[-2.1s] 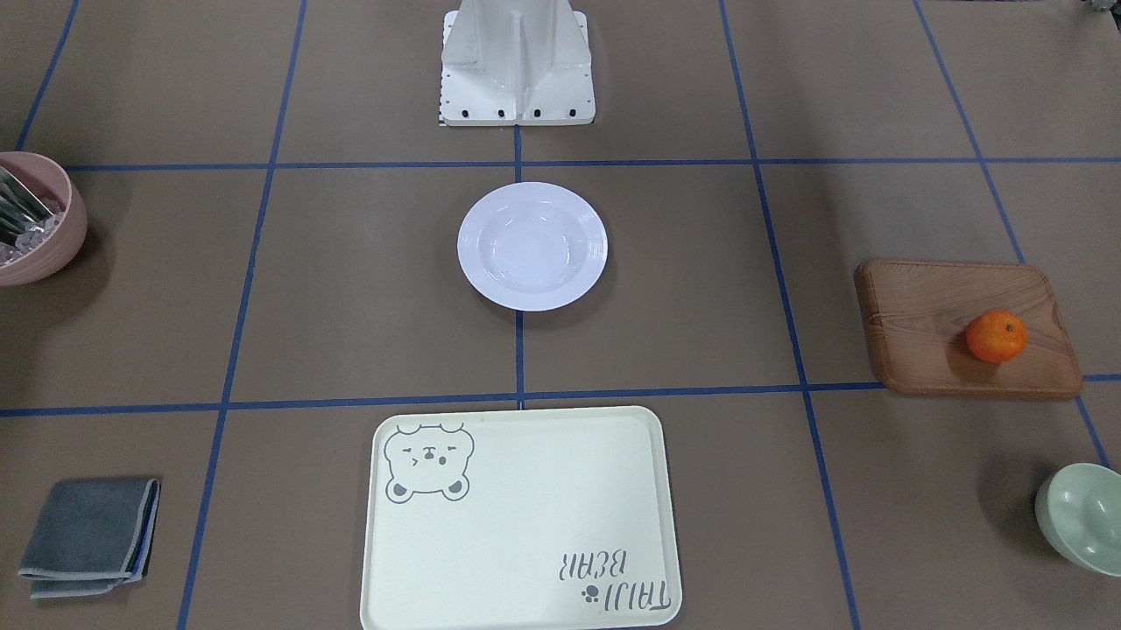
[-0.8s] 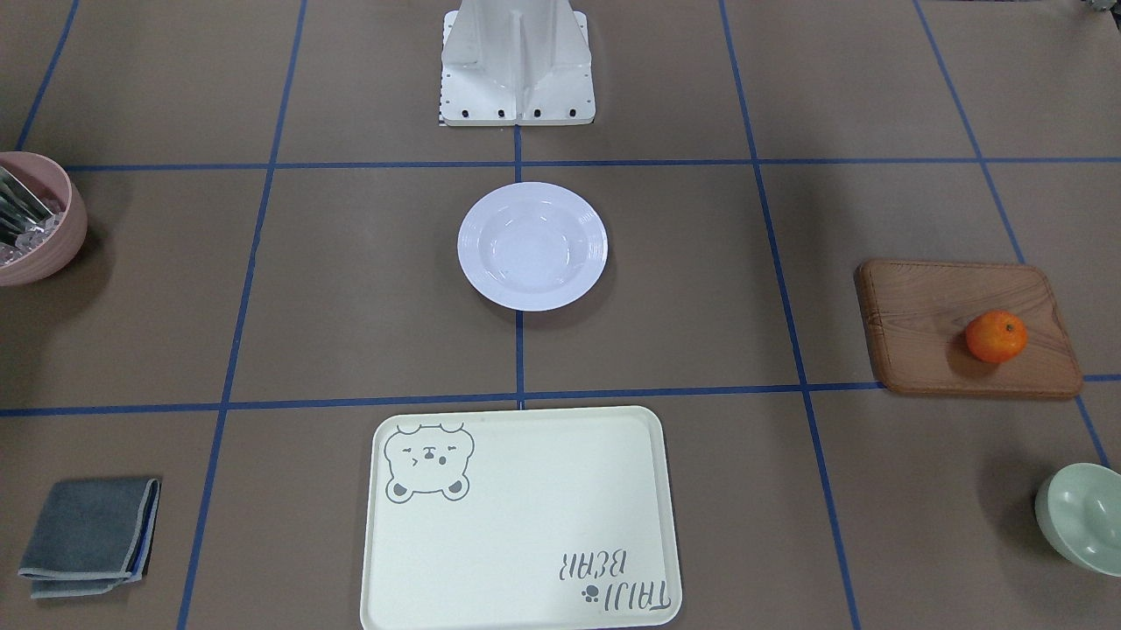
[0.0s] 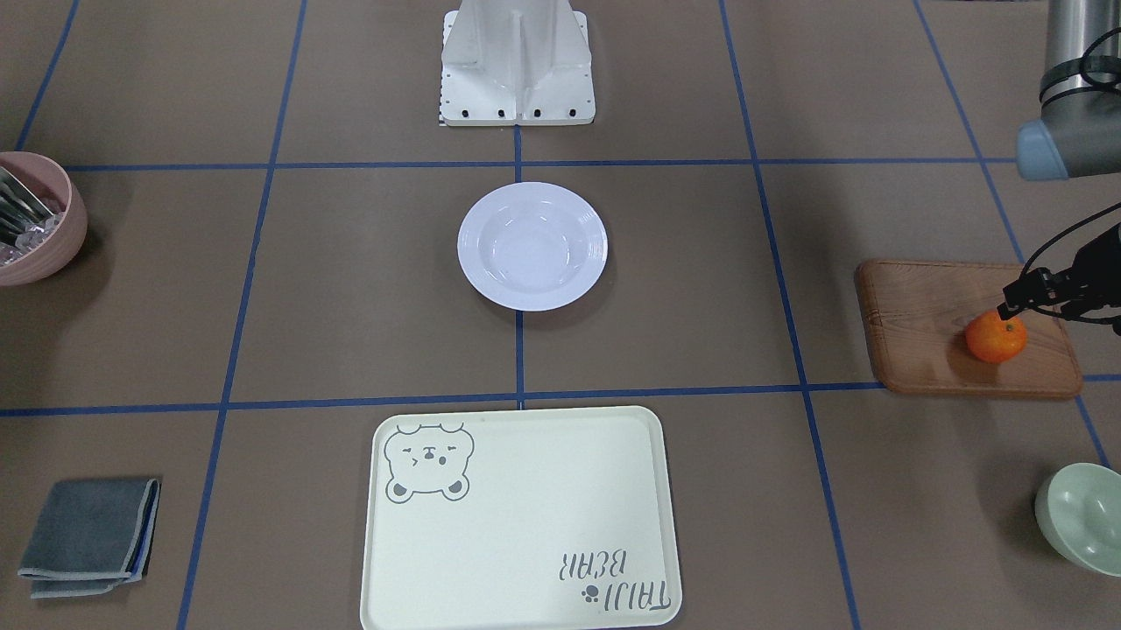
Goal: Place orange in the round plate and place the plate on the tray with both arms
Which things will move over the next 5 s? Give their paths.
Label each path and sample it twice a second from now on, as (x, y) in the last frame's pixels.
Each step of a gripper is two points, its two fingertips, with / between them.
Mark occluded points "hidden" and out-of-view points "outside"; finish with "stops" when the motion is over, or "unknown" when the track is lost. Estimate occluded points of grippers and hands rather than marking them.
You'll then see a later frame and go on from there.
orange: (995, 336) (995, 336) (990, 338) (983, 342) (922, 329) (750, 280) (587, 235) (564, 240) (541, 246) stops
robot's left gripper: (1064, 315)/(1005, 314) (1043, 330)/(984, 330) (1024, 332)/(966, 332) (1009, 332)/(958, 331) (973, 343)/(925, 343) (753, 287)/(708, 295) (601, 223)/(557, 230) (570, 221)/(527, 228) (555, 233)/(512, 241) (557, 239)/(515, 246) (573, 239)/(518, 249)

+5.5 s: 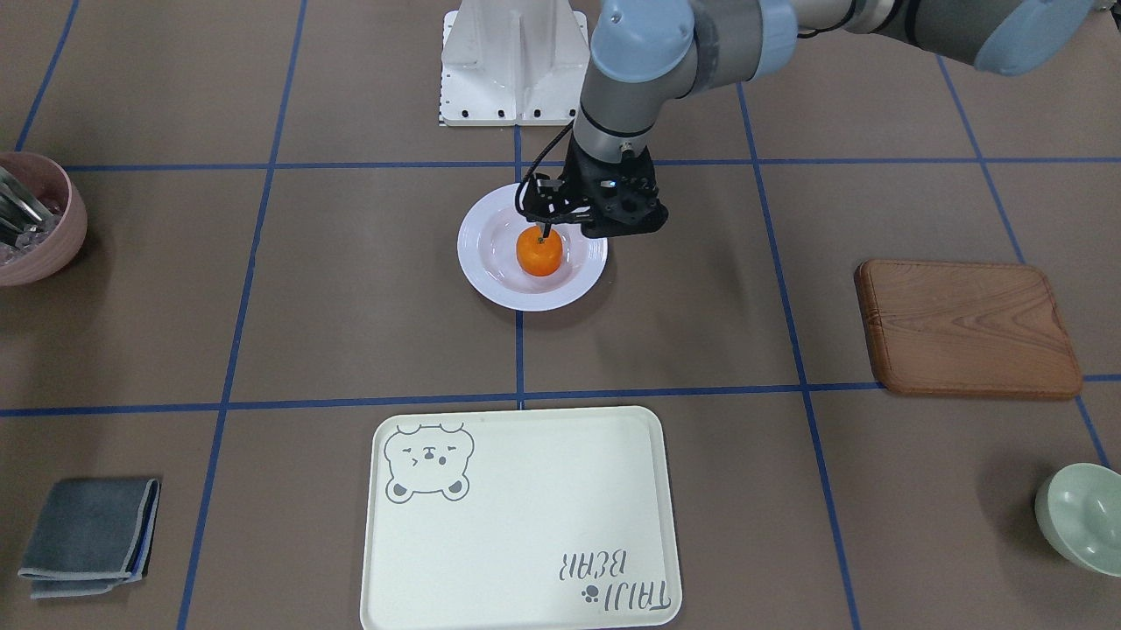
orange: (540, 250) (540, 250) (540, 250) (540, 250) (540, 250) (540, 250) (546, 251) (559, 254) (560, 303) (554, 377) (548, 452)
white round plate: (532, 247) (532, 247) (532, 247) (532, 247) (532, 247) (533, 247) (539, 247) (552, 250) (552, 294) (544, 363) (536, 431)
robot's left gripper: (611, 226)/(548, 232) (756, 276)/(686, 287) (887, 334)/(814, 344) (925, 347)/(852, 360) (943, 354)/(870, 370) (945, 355)/(874, 371) (946, 354)/(875, 370) (945, 353)/(874, 369) (946, 352)/(875, 369) (952, 350)/(882, 367) (956, 348)/(886, 365)
robot's right gripper: outside (188, 314)/(130, 318) (396, 282)/(350, 286) (459, 248)/(421, 258) (482, 234)/(448, 246) (505, 230)/(471, 243) (514, 233)/(479, 246) (522, 236)/(488, 246) (529, 245)/(523, 247) (530, 270)/(527, 271) (495, 390)/(492, 389)

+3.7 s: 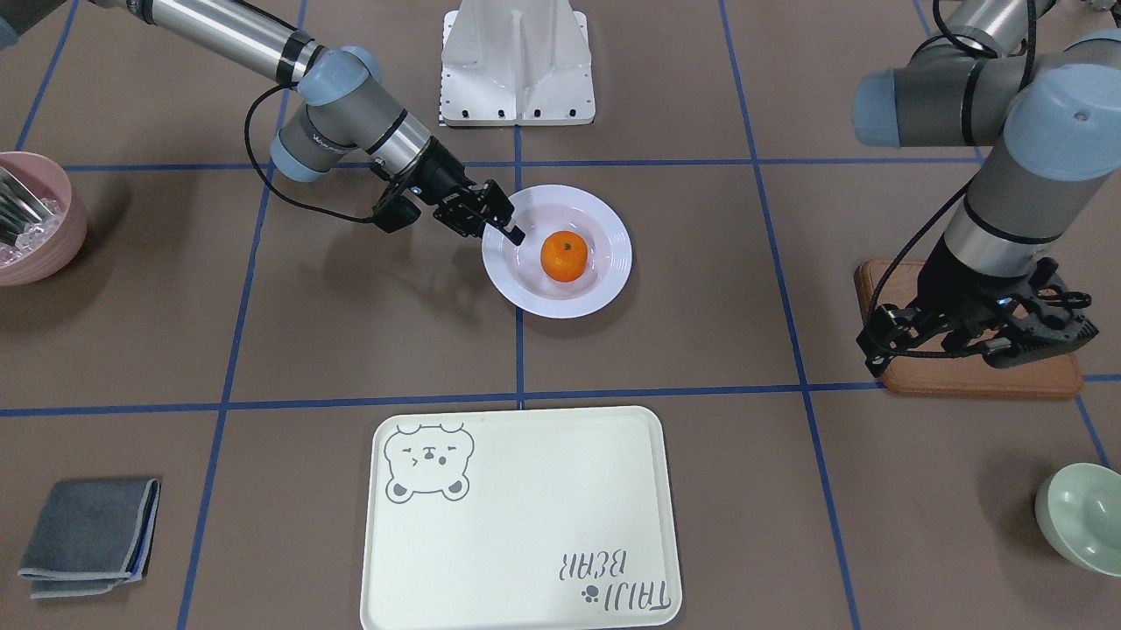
orange: (564, 256) (558, 330) (552, 404) (545, 478) (542, 501) (540, 518) stops
white round plate: (557, 250) (549, 319) (541, 387) (533, 456) (530, 481) (527, 500) stops
robot's left gripper: (945, 353)/(874, 369) (948, 352)/(877, 369) (954, 349)/(884, 366) (957, 347)/(888, 364) (960, 344)/(891, 363) (961, 343)/(893, 361) (976, 340)/(906, 355) outside/(1048, 304) outside outside outside
robot's right gripper: (524, 241)/(501, 247) (534, 248)/(530, 249) (517, 303)/(514, 304) (489, 426)/(485, 425) (491, 468)/(486, 466) (437, 459)/(399, 448) (242, 394)/(168, 384) outside outside outside outside

